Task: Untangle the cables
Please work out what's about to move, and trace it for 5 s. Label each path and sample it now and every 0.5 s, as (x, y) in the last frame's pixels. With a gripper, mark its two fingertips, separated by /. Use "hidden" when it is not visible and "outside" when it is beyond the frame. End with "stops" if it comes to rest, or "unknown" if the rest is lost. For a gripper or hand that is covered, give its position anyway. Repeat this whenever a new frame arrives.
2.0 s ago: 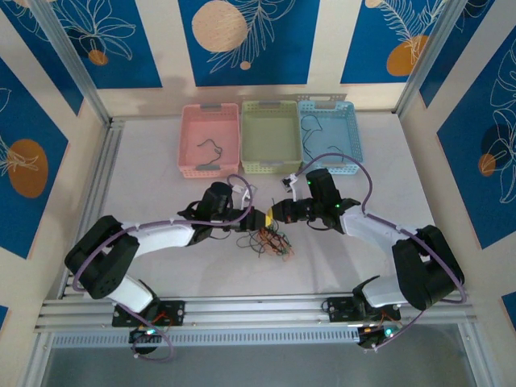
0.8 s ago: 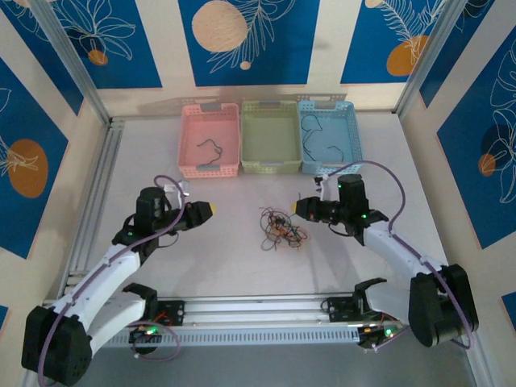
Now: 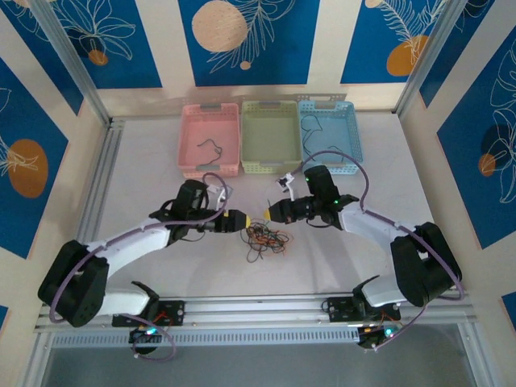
long green cable: (267, 232) (265, 235) (265, 235) (260, 239) (247, 232) (254, 215) (277, 209) (292, 206) (300, 206) (290, 215) (272, 230)
long black cable: (262, 239) (260, 243) (260, 244) (252, 244) (237, 234) (234, 218) (237, 213) (224, 205) (213, 201) (200, 209) (195, 216)
short black cable: (274, 241) (272, 243) (272, 244) (265, 244) (242, 237) (241, 224) (251, 221) (241, 213) (234, 204) (222, 214) (212, 226)
orange cable: (272, 241) (269, 242) (269, 243) (258, 244) (241, 234) (237, 221) (245, 218) (235, 209) (227, 202) (214, 211) (207, 220)
robot's left gripper: (239, 223)/(250, 223) (252, 227)/(260, 228) (257, 228)/(260, 229) (257, 224)/(257, 224) (234, 208)/(234, 208) (209, 203)/(209, 202) (190, 203)/(190, 203) (182, 203)/(182, 203) (154, 197)/(154, 197) (148, 202)/(148, 202) (158, 202)/(159, 202)
robot's right gripper: (264, 215)/(265, 215) (262, 218)/(263, 218) (262, 218)/(263, 218) (253, 228)/(254, 228) (249, 244)/(249, 244) (281, 208)/(281, 207) (326, 192)/(326, 192) (347, 198)/(348, 198) (370, 207)/(370, 208) (370, 209)/(371, 210) (326, 212)/(329, 215)

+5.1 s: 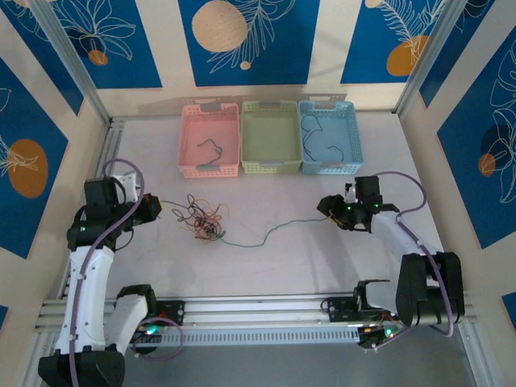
long green cable: (268, 233) (263, 231) (258, 229) (257, 230) (258, 230) (272, 233) (286, 236) (310, 235) (301, 208) (261, 170) (229, 138)
short black cable: (210, 228) (208, 229) (206, 230) (206, 230) (206, 230) (214, 224) (222, 218) (217, 221) (212, 225) stops
orange cable: (206, 222) (204, 224) (202, 226) (202, 226) (202, 226) (209, 221) (216, 216) (206, 219) (198, 222) stops
robot's right gripper: (320, 208)/(329, 216) (276, 212)/(288, 211) (276, 206)/(292, 206) (292, 198)/(306, 199) (227, 245)/(239, 236) (221, 252)/(228, 244) (234, 248)/(234, 248) (289, 206)/(289, 206) (279, 183)/(279, 183) (238, 135)/(238, 135) (205, 95)/(205, 95)

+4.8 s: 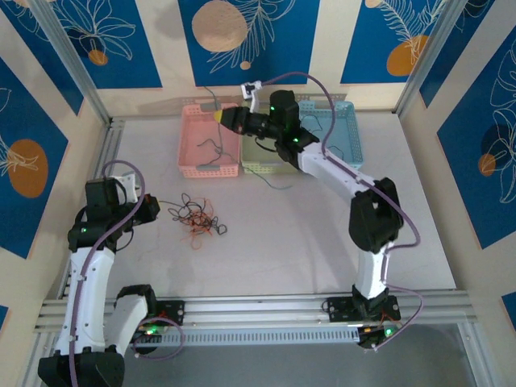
long green cable: (235, 148) (221, 123) (216, 124) (213, 131) (211, 139) (208, 146) (203, 148) stops
robot's right gripper: (216, 116)/(216, 116) (196, 80)/(196, 80) (199, 92)/(199, 92) (195, 119)/(196, 119) (195, 125)/(195, 125) (195, 128)/(196, 128) (189, 111)/(198, 112) (203, 97)/(214, 96) (223, 155)/(236, 149) (230, 162)/(241, 158) (235, 159)/(235, 159)

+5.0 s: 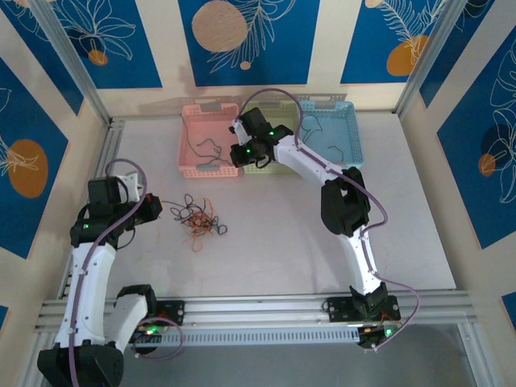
long green cable: (203, 148) (207, 133) (209, 135) (206, 133) (205, 131) (207, 126) (208, 122) (200, 139) (203, 134) (205, 122) (206, 129)
robot's right gripper: (235, 159)/(235, 159) (243, 141)/(243, 141) (237, 144)/(237, 144) (232, 143)/(232, 142) (231, 132)/(231, 132) (240, 140)/(240, 140) (236, 117)/(237, 117) (227, 141)/(227, 141) (232, 129)/(232, 129) (244, 115)/(245, 115) (249, 135)/(249, 135)

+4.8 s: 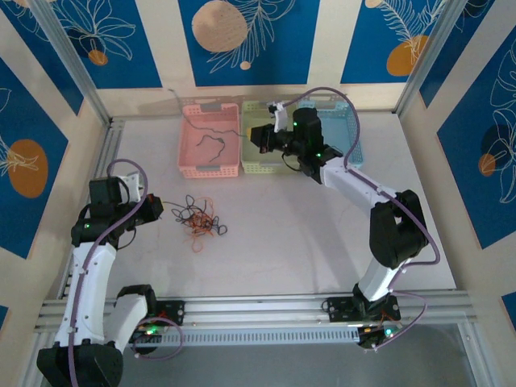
long green cable: (203, 122) (211, 140) (204, 145) (194, 139) (194, 142) (196, 147) stops
long black cable: (190, 214) (190, 214) (190, 214) (190, 214) (190, 214) (190, 214) (191, 214) (191, 214) (192, 214) (208, 207) (222, 202)
short black cable: (212, 225) (212, 225) (212, 225) (212, 225) (212, 225) (212, 225) (212, 225) (213, 225) (214, 225) (225, 218) (235, 213)
orange cable: (200, 223) (200, 223) (200, 223) (200, 223) (200, 223) (200, 223) (201, 222) (202, 221) (202, 221) (232, 210) (258, 202)
robot's left gripper: (161, 203)/(162, 203) (161, 203)/(162, 203) (161, 203)/(162, 203) (161, 203)/(162, 203) (161, 203)/(162, 203) (161, 203)/(162, 203) (161, 203)/(162, 203) (161, 203)/(162, 203) (161, 203)/(162, 203) (167, 204)/(168, 203) (174, 204)/(175, 204)
robot's right gripper: (248, 130)/(248, 130) (249, 138)/(249, 137) (227, 140)/(228, 140) (208, 144)/(209, 144) (207, 151)/(215, 148) (219, 136)/(230, 132) (221, 203)/(231, 195) (202, 200)/(209, 192) (215, 200)/(215, 200) (316, 179)/(316, 179) (340, 190)/(340, 190)

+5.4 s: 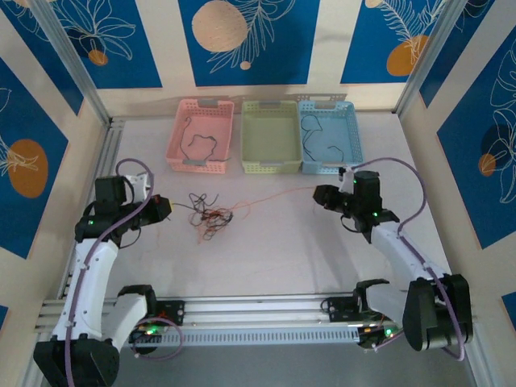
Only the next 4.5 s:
long black cable: (202, 211) (200, 213) (198, 214) (197, 214) (197, 214) (205, 210) (224, 199) (237, 198) (245, 202) (239, 202)
short black cable: (217, 223) (214, 224) (212, 225) (211, 225) (210, 225) (223, 219) (254, 206) (293, 197) (334, 192) (348, 187)
orange cable: (237, 211) (225, 211) (216, 212) (214, 213) (214, 213) (221, 209) (240, 200) (255, 200) (265, 206) (252, 206)
robot's right gripper: (316, 190)/(322, 192) (265, 206)/(277, 202) (228, 209)/(238, 209) (222, 223)/(230, 223) (222, 216)/(229, 217) (224, 217)/(226, 217) (256, 201)/(256, 201) (308, 185)/(308, 185) (356, 193)/(356, 193) (367, 192)/(368, 192)

